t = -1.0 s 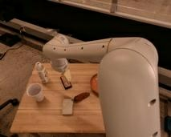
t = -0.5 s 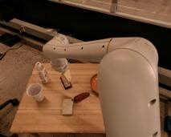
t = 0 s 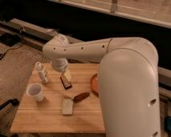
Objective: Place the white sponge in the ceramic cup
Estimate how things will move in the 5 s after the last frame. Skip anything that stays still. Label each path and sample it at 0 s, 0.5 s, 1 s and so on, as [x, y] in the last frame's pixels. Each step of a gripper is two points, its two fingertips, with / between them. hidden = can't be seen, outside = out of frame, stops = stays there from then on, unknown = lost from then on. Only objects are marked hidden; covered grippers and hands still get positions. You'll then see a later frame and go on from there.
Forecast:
robot's right gripper: [69, 83]/[53, 74] [69, 83]/[53, 74] [69, 83]/[53, 74] [69, 83]/[53, 74] [69, 83]/[53, 74] [71, 89]/[55, 80] [74, 102]/[58, 93] [76, 106]/[60, 100] [76, 108]/[60, 103] [75, 109]/[60, 104] [70, 108]/[64, 106]

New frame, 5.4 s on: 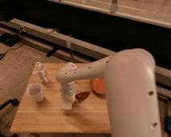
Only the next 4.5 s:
white sponge: [67, 102] [71, 91] [61, 86] [45, 84] [36, 83] [33, 85] [33, 87] [34, 87] [35, 88] [35, 90]
robot's right gripper: [68, 103]/[67, 102] [72, 90]/[71, 89] [63, 86]/[62, 85] [45, 83]/[44, 83] [36, 81]/[34, 81] [31, 83]/[29, 83] [36, 84]/[23, 84] [42, 83]/[21, 83] [43, 84]/[22, 84] [44, 84]/[23, 83]

